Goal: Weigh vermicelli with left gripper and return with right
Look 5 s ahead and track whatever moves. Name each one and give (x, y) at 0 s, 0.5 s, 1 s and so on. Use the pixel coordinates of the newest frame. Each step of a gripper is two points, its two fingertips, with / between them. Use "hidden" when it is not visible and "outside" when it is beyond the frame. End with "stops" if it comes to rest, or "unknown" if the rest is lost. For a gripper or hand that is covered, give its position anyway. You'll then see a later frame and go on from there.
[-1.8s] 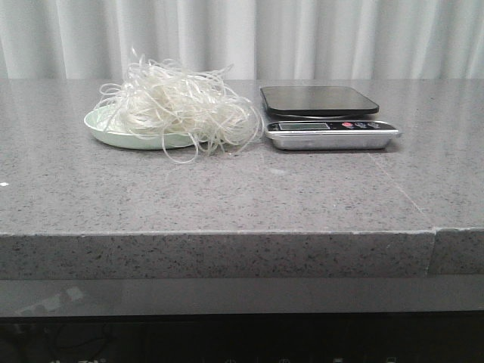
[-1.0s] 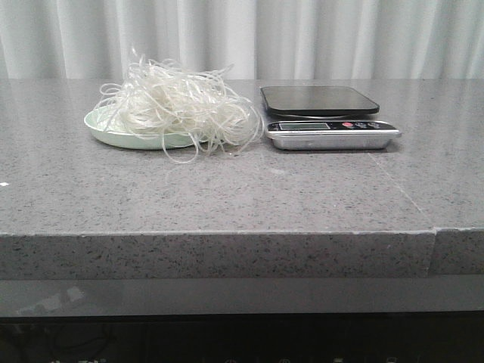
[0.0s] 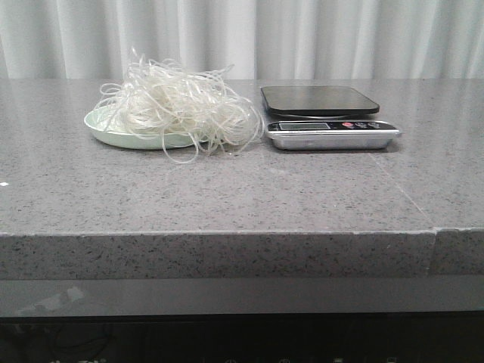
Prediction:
white vermicelli bundle: (178, 107) (178, 107) (178, 107) (178, 107) (178, 107) (178, 107) (179, 111) (180, 112) (179, 95) (197, 33) (283, 16)
left gripper: outside outside outside outside (43, 5)/(102, 9) (93, 38)/(147, 44) (135, 79)/(183, 85) (145, 89)/(182, 93) (150, 85)/(175, 88) outside outside

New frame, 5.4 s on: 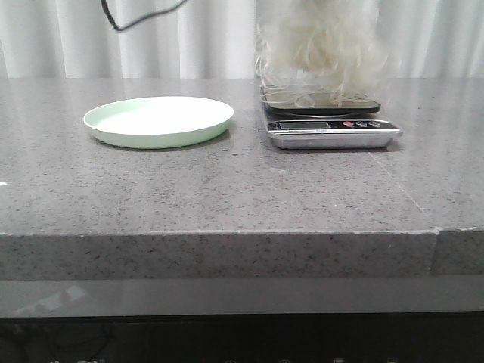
white vermicelli bundle: (323, 50) (321, 61) (319, 73) (318, 75) (318, 75) (318, 75) (318, 75) (318, 75) (317, 70) (314, 57) (311, 45)
right gripper: outside outside outside outside outside outside (435, 30)/(453, 30) (342, 38)/(382, 37) (288, 42)/(341, 42) outside outside

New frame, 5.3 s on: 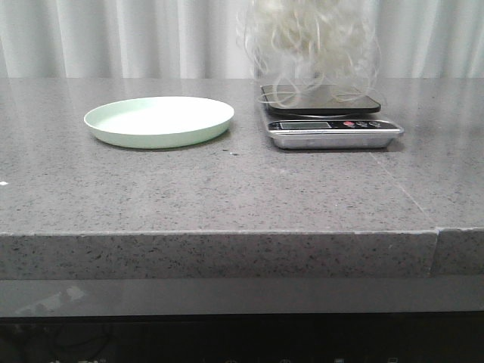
white vermicelli bundle: (309, 38) (234, 52) (159, 67) (147, 100) (142, 99) stops
right gripper: outside outside (126, 26)/(144, 26) (136, 74)/(155, 73) outside outside outside outside outside outside outside

